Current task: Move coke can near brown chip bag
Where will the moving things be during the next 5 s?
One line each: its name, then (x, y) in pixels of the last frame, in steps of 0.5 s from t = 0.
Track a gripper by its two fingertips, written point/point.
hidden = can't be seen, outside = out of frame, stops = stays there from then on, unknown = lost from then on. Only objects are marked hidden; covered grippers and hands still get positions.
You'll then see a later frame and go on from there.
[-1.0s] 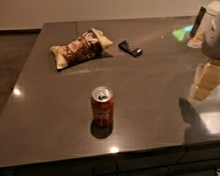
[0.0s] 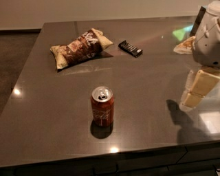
red coke can: (102, 107) (102, 107) (102, 107) (102, 107) (102, 107) (102, 107) (102, 107) (103, 104) (104, 98) (104, 88) (104, 86)
robot gripper: (184, 109)/(174, 50) (163, 120)/(152, 59) (139, 126)/(133, 64) (124, 127)/(121, 69) (112, 131)/(114, 73) (105, 132)/(109, 75) (98, 127)/(103, 81) (96, 116)/(102, 86) (96, 106)/(102, 81) (96, 94)/(104, 71) (96, 92)/(104, 69)

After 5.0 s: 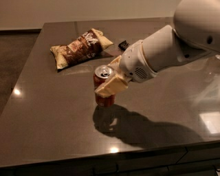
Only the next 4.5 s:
red coke can: (104, 86) (103, 77) (98, 69) (95, 61) (94, 56) (95, 52) (98, 51) (99, 52) stops
robot gripper: (96, 92)/(104, 69) (94, 81)/(103, 60) (90, 73)/(99, 54) (88, 65)/(96, 48) (87, 58)/(96, 43) (88, 54)/(96, 39) (91, 52)/(99, 38) (91, 54)/(100, 40) (92, 55)/(100, 41) (90, 61)/(102, 36)

